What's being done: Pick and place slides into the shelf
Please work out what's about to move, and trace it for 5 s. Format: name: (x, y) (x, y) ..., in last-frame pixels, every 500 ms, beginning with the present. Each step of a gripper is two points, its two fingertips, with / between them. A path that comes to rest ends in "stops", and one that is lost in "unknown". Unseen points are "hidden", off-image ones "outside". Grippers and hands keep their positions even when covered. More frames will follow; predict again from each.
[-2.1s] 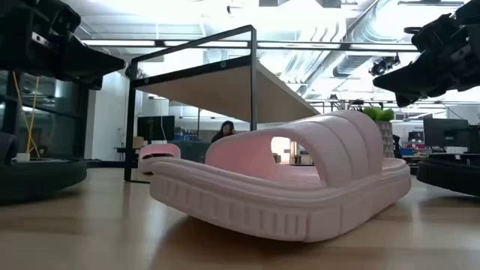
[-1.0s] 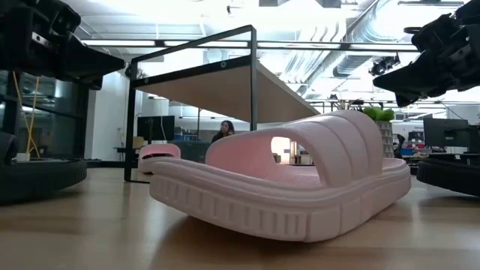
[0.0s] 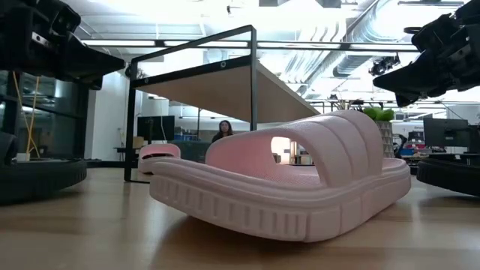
robot's left gripper: (128, 57)/(128, 57) (128, 60)/(128, 60) (128, 57)/(128, 57) (129, 40)/(129, 40) (130, 38)/(130, 38) outside outside outside (151, 36)/(151, 36) (161, 67)/(161, 67) (157, 65)/(157, 65)
robot's right gripper: (373, 84)/(373, 84) (373, 84)/(373, 84) (370, 85)/(370, 85) (369, 71)/(369, 71) (370, 71)/(370, 71) (364, 75)/(364, 75) stops

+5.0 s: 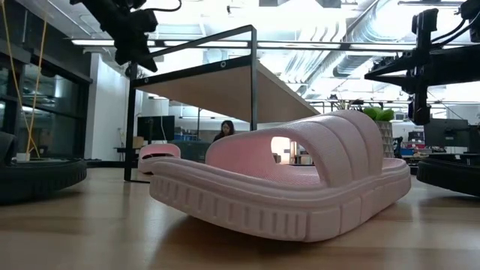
robot's left gripper: (157, 65)/(157, 65) (124, 51)/(124, 51) (118, 30)/(118, 30) (65, 7)/(65, 7) outside outside outside outside outside outside outside
robot's right gripper: (363, 78)/(363, 78) (366, 74)/(366, 74) (371, 69)/(371, 69) (370, 70)/(370, 70) (375, 71)/(375, 71) (376, 18)/(376, 18) (360, 25)/(363, 44) (347, 52)/(355, 88) (324, 88)/(334, 121) (313, 88)/(323, 122) (300, 114)/(311, 146)

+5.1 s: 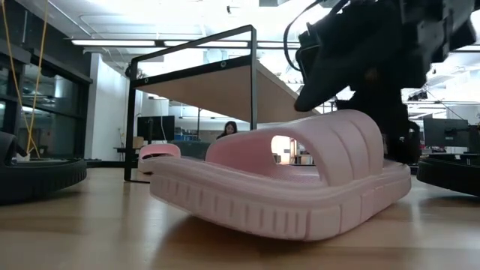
pink slide sandal: (284, 179) (284, 180) (287, 179) (307, 144) (343, 64) (371, 0) hidden hidden hidden hidden (322, 5)
robot's left gripper: outside outside outside outside outside outside outside outside (1, 18)/(0, 18) stops
robot's right gripper: (301, 112)/(312, 145) (310, 117)/(315, 137) (312, 126)/(313, 127) (343, 79)/(343, 79) outside outside outside outside outside outside outside

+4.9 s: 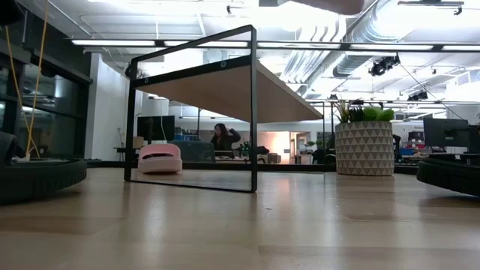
pink slide sandal: (326, 2) (307, 19) (287, 36) (279, 53) (284, 64) (285, 73) (281, 84) (289, 89) (289, 91) (288, 93) (286, 95)
robot's right gripper: outside (280, 3)/(280, 3) (275, 19)/(275, 19) (263, 41)/(263, 41) (266, 49)/(266, 49) (271, 60)/(271, 60) (261, 74)/(261, 74) (267, 84)/(267, 84) (267, 86)/(267, 86) (263, 90)/(263, 90) (265, 93)/(265, 93)

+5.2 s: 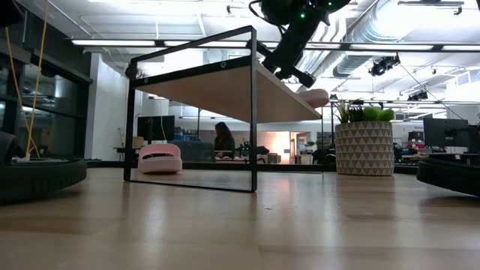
robot's left gripper: outside outside outside outside (1, 28)/(1, 28) (9, 38)/(9, 38) (21, 47)/(21, 47) stops
robot's right gripper: (265, 93)/(265, 93) (266, 95)/(266, 95) (264, 93)/(268, 96) (270, 87)/(278, 92) (279, 64)/(288, 69) (296, 60)/(298, 61) (289, 81)/(290, 81) (297, 95)/(297, 95) (306, 97)/(306, 97) (308, 97)/(308, 97) (270, 84)/(270, 84)

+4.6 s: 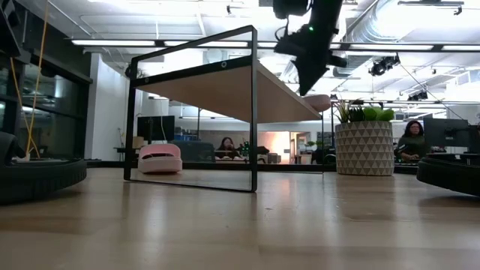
robot's left gripper: (21, 47)/(21, 47) (21, 46)/(21, 46) (21, 46)/(21, 46) (39, 47)/(38, 47) (60, 33)/(60, 33) (102, 7)/(102, 6) (137, 9)/(137, 9) (164, 41)/(164, 41) (171, 72)/(171, 72) (181, 101)/(181, 101) (161, 123)/(161, 123)
robot's right gripper: (302, 95)/(302, 95) (269, 85)/(269, 85) (273, 87)/(273, 87) (268, 84)/(268, 84) (264, 57)/(264, 57) (272, 29)/(272, 29) (279, 14)/(279, 14) (279, 14)/(279, 14) (280, 17)/(280, 17) stops

